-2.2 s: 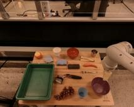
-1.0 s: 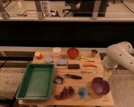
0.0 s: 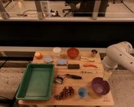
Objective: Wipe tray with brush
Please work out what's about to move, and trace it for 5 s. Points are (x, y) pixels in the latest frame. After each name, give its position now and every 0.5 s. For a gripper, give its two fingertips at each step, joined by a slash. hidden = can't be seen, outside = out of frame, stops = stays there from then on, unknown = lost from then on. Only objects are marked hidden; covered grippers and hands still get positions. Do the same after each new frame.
robot's right gripper: (105, 78)/(101, 63) (105, 78)/(101, 63) (105, 78)/(101, 63) (105, 78)/(101, 63) (105, 78)/(101, 63) (105, 78)/(101, 63) (105, 78)/(101, 63) (105, 78)/(101, 63) (105, 78)/(101, 63) (102, 81)/(98, 65) (97, 81)/(93, 66)

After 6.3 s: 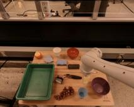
robot's right gripper: (85, 82)/(80, 68) (82, 83)/(78, 69) (79, 83)/(76, 69) (78, 83)/(75, 70) (77, 83)/(74, 70) (77, 84)/(74, 71) (76, 85)/(74, 72) (76, 85)/(74, 73) (77, 85)/(74, 74) (76, 85)/(74, 72) (76, 83)/(74, 70)

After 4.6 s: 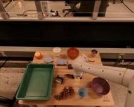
black-handled brush: (68, 78) (68, 78) (68, 78) (68, 78) (68, 78) (68, 78) (69, 77) (70, 76) (73, 75) (73, 74) (71, 72)
robot's right gripper: (76, 84)/(74, 71) (76, 83)/(74, 70) (75, 82)/(73, 70) (74, 80)/(73, 71) (75, 80)/(73, 71) (74, 76)/(74, 74) (75, 74)/(75, 73) (78, 72)/(78, 71) (82, 70)/(82, 69) (82, 69)/(82, 69) (81, 68)/(81, 67)

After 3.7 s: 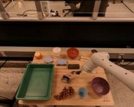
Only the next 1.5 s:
black-handled brush: (72, 76) (74, 74) (73, 73) (70, 71)
robot's right gripper: (80, 71)/(80, 71) (82, 70)/(82, 69) (82, 69)/(82, 68) (80, 67)/(80, 66)

